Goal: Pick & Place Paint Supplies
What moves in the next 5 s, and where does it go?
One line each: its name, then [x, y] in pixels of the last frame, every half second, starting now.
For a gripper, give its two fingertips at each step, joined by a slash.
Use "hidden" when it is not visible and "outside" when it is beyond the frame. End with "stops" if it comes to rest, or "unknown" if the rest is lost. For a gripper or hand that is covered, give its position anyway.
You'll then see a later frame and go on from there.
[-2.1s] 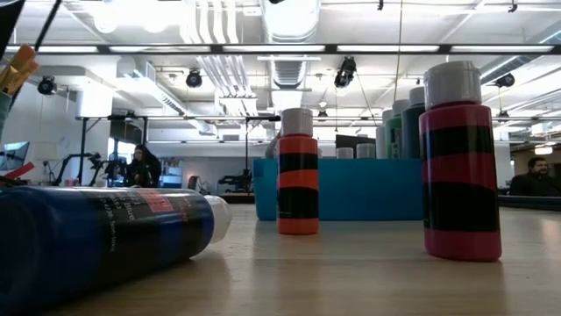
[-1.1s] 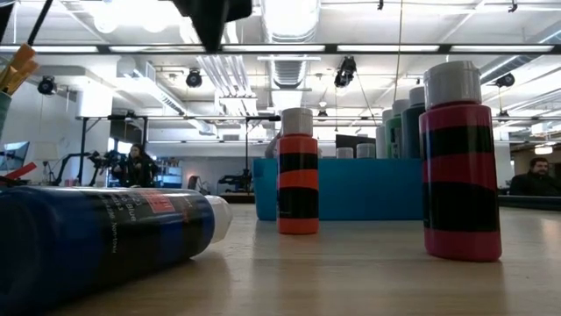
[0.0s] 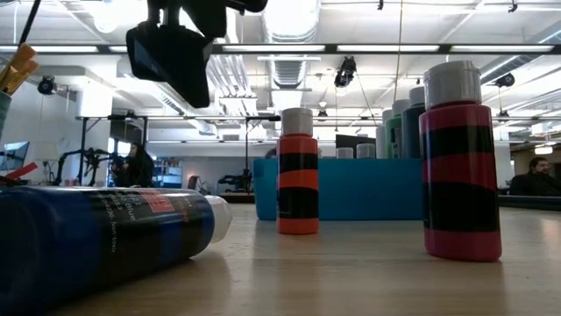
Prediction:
blue paint bottle: [106, 241] [106, 241] [106, 241] [107, 241] [111, 243] [112, 243] [140, 158] [167, 72] [189, 4] hidden hidden
robot's left gripper: [194, 77]/outside [150, 109]/[157, 49] [142, 136]/[149, 73] [123, 165]/[140, 93] [120, 189]/[152, 124] [128, 216]/[165, 165] [158, 237]/[180, 221] [194, 115]/[207, 85] outside outside outside

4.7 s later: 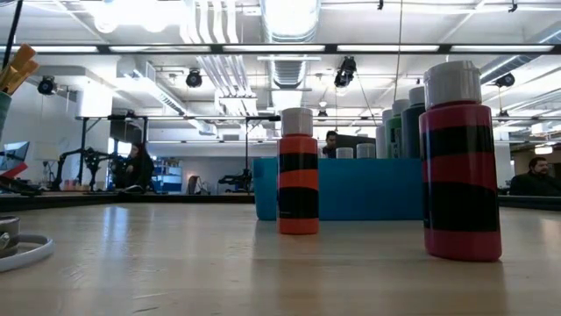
blue paint bottle: hidden hidden hidden hidden hidden hidden hidden hidden hidden [355, 39] [356, 78]
robot's right gripper: outside outside outside outside outside outside outside outside outside [354, 19]/[354, 30] [355, 61]/[351, 67]

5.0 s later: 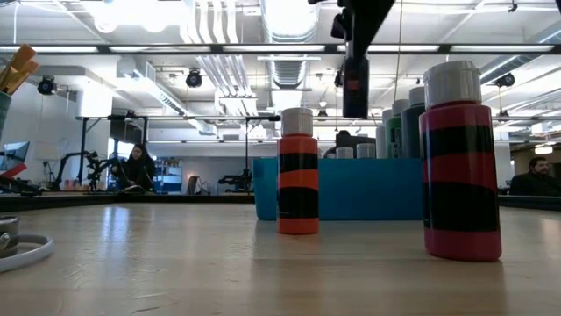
blue paint bottle: [356, 78] [380, 126] [379, 150] [377, 164] [376, 169] [375, 176] stops
robot's right gripper: [355, 61]/[351, 67] [380, 103]/[372, 107] [378, 130]/[369, 132] [374, 148]/[365, 149] [374, 148]/[365, 150] [376, 148]/[362, 151] [368, 122]/[355, 127] [355, 30]/[349, 38] outside outside outside

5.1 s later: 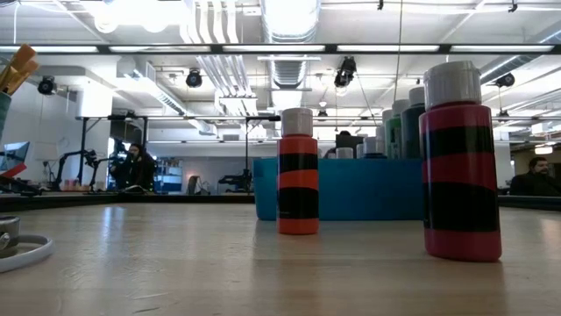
robot's left gripper: outside outside outside [134, 32]/[134, 17] [127, 64]/[128, 54] [127, 61]/[129, 53] stops
robot's right gripper: outside outside outside outside outside outside outside outside outside outside [392, 9]/[399, 22]

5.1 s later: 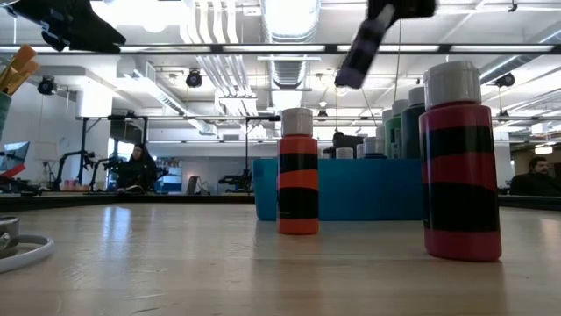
purple paint bottle: [365, 47] [335, 92] [317, 112] [338, 147] [337, 169] [340, 177] stops
robot's right gripper: [371, 21]/[377, 32] [337, 72]/[340, 77] [319, 91]/[320, 96] [338, 125]/[338, 129] [337, 156]/[337, 158] [335, 161]/[334, 163] [329, 145]/[328, 152] [318, 86]/[319, 96] outside outside outside

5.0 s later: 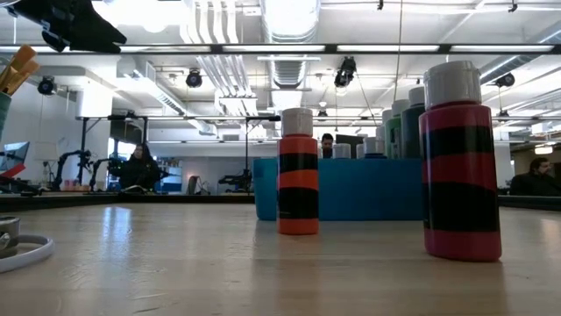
robot's right gripper: outside outside/[413, 9] outside/[406, 54] [446, 26]/[432, 68] [443, 19]/[434, 65] outside/[433, 47] [455, 56]/[453, 94] [448, 68]/[449, 111] [447, 94]/[448, 123] [445, 111]/[445, 125] [448, 108]/[448, 123]

